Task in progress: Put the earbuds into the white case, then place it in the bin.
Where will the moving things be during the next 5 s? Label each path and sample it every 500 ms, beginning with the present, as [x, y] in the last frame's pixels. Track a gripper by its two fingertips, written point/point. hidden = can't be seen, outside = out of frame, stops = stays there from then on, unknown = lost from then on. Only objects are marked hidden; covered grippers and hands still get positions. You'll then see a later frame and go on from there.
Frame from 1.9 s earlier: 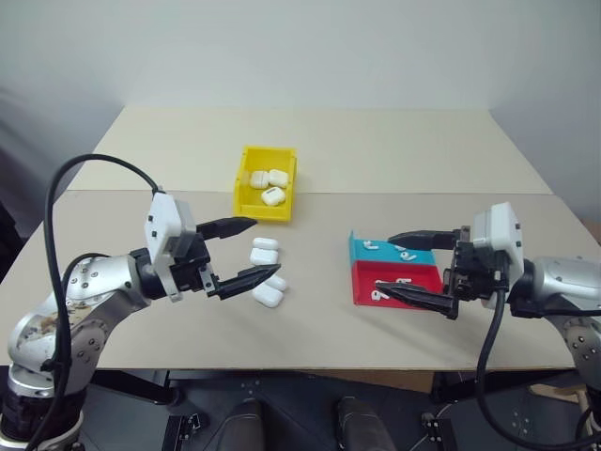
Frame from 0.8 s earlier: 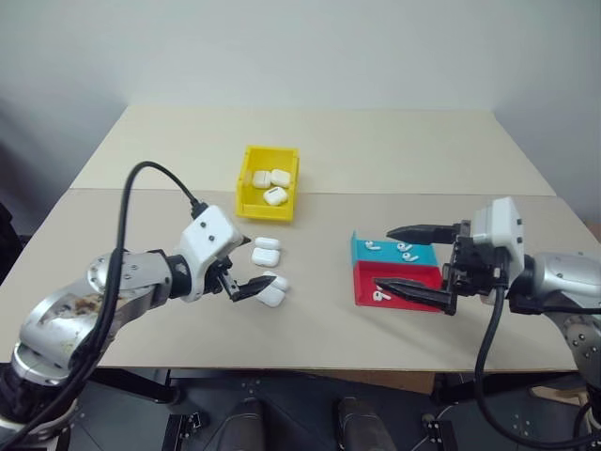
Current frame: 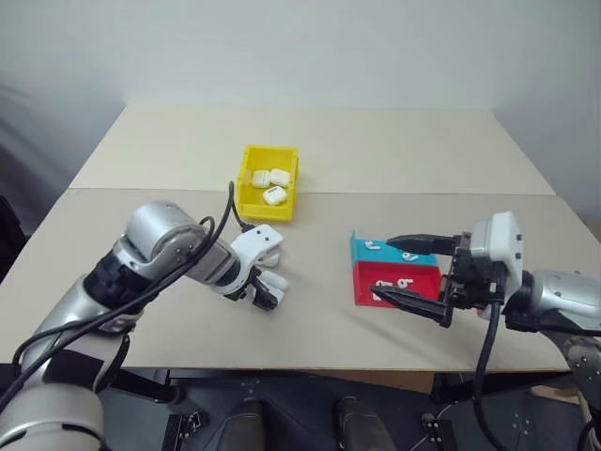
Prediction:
white earbud charging case: [270, 290] [270, 290] [270, 290] [269, 282] [272, 279] [270, 281] [273, 282] [287, 249] [313, 241] [323, 248] [316, 261]
left gripper: [256, 281]/[276, 303] [260, 287]/[283, 303] [257, 287]/[280, 302] [256, 278]/[270, 298] [259, 275]/[273, 295] [258, 277]/[272, 299] [261, 276]/[273, 298] [281, 240]/[302, 264] [310, 231]/[328, 266] [323, 237]/[338, 279] [316, 248]/[330, 292]
right gripper: [386, 241]/[369, 288] [386, 244]/[368, 288] [386, 243]/[368, 288] [385, 243]/[367, 287] [385, 242]/[367, 287] [385, 245]/[366, 290] [385, 245]/[366, 289] [389, 239]/[368, 283] [390, 245]/[376, 286] [389, 260]/[379, 294] [381, 283]/[372, 307]

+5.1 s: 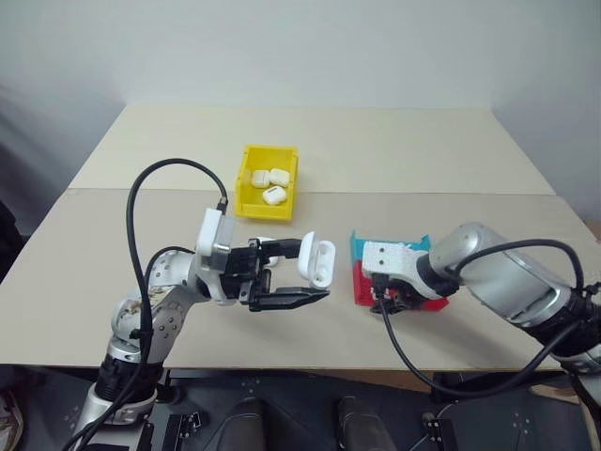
white earbud: [379, 295] hidden [384, 297] [384, 297] [384, 297] [384, 297] [384, 297] [384, 297] [384, 294] [382, 279] [375, 236]
right gripper: [378, 287]/[370, 309] [381, 285]/[375, 304] [392, 288]/[385, 308] [387, 292]/[378, 313] [392, 290]/[386, 311] [394, 286]/[389, 304] [393, 286]/[389, 302] [388, 289]/[383, 307] [383, 288]/[377, 304] [380, 275]/[376, 286] [373, 234]/[370, 241]

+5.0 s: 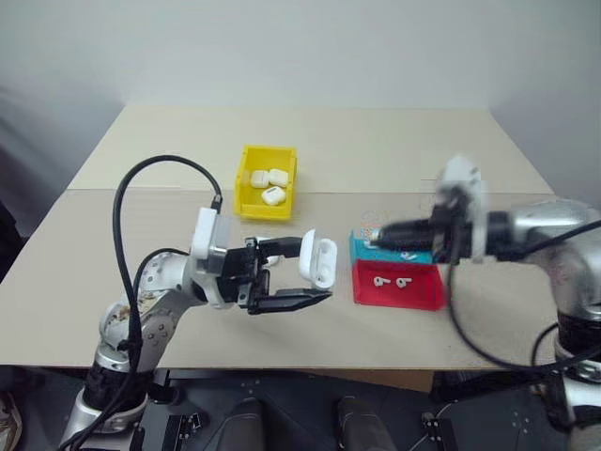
white earbud charging case: [317, 260] [332, 238] [341, 227] [349, 227] [353, 223] [352, 223] [349, 222] [343, 219] [335, 217] [327, 213] [326, 211]
white earbud: [375, 236] [366, 206] [354, 200] [358, 202] [362, 198] [361, 198] [358, 201] [351, 205] [342, 205] [333, 201] [332, 199]
white earbud: [370, 245] [370, 245] [370, 245] [370, 245] [370, 245] [370, 245] [370, 245] [370, 245] [370, 245] [370, 245] [375, 230]
left gripper: [316, 246]/[332, 294] [331, 228]/[348, 270] [340, 220]/[357, 258] [347, 219]/[365, 258] [351, 216]/[369, 254] [350, 216]/[368, 254] [347, 215]/[366, 254] [341, 213]/[360, 252] [333, 210]/[352, 248] [325, 206]/[345, 244] [324, 205]/[344, 242]
right gripper: [373, 234]/[370, 241] [362, 202]/[357, 213] [350, 193]/[343, 206] [354, 194]/[347, 208] [358, 191]/[351, 205] [357, 191]/[351, 205] [371, 195]/[363, 217] [394, 203]/[384, 237] [392, 217]/[385, 243] [371, 232]/[366, 252] [370, 222]/[367, 237]

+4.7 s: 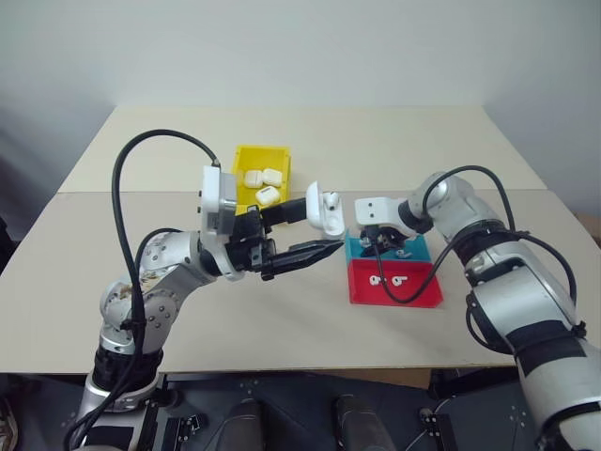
white earbud charging case: [325, 211] [326, 210] [328, 209] [331, 206] [351, 202] [359, 205] [359, 206] [357, 206] [356, 206] [362, 211] [374, 222]
white earbud: [331, 200] [333, 199] [335, 197] [339, 194] [358, 193] [365, 195] [365, 195] [363, 195] [362, 195] [364, 196] hidden
white earbud: [370, 245] [379, 220] [387, 196] [408, 157] [387, 179] [378, 193] [371, 200] [364, 208] [364, 214] [365, 214] hidden
left gripper: [323, 206]/[344, 242] [324, 204]/[345, 242] [325, 203]/[346, 241] [329, 200]/[349, 238] [349, 197]/[368, 234] [356, 200]/[376, 237] [357, 202]/[377, 239] [355, 201]/[374, 238] [354, 201]/[372, 237] [360, 205]/[378, 240] [372, 211]/[387, 247]
right gripper: [363, 237]/[361, 255] [374, 213]/[372, 226] [386, 188]/[383, 197] [409, 148]/[406, 153] [390, 169]/[386, 178] [381, 183]/[377, 192] [373, 190]/[369, 200] [368, 196]/[362, 215] [380, 186]/[374, 210] [380, 179]/[376, 187] [340, 206]/[336, 212]

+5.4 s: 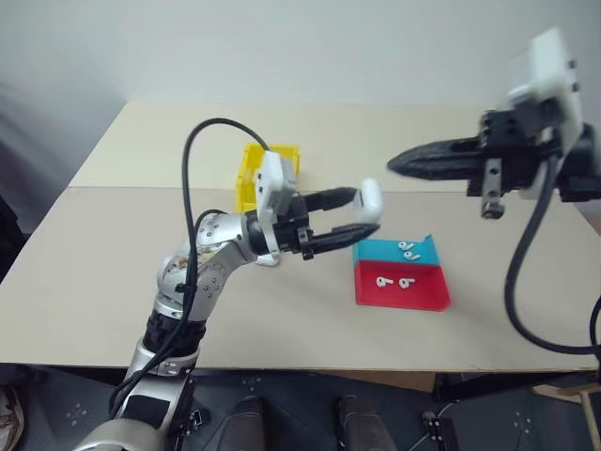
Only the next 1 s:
white earbud charging case: [367, 203] [282, 147] hidden
left gripper: [362, 193]/[379, 225] [272, 148]/[299, 155] [255, 162]/[297, 164]
right gripper: [390, 163]/[387, 166] [371, 187]/[368, 191] [369, 189]/[366, 193]

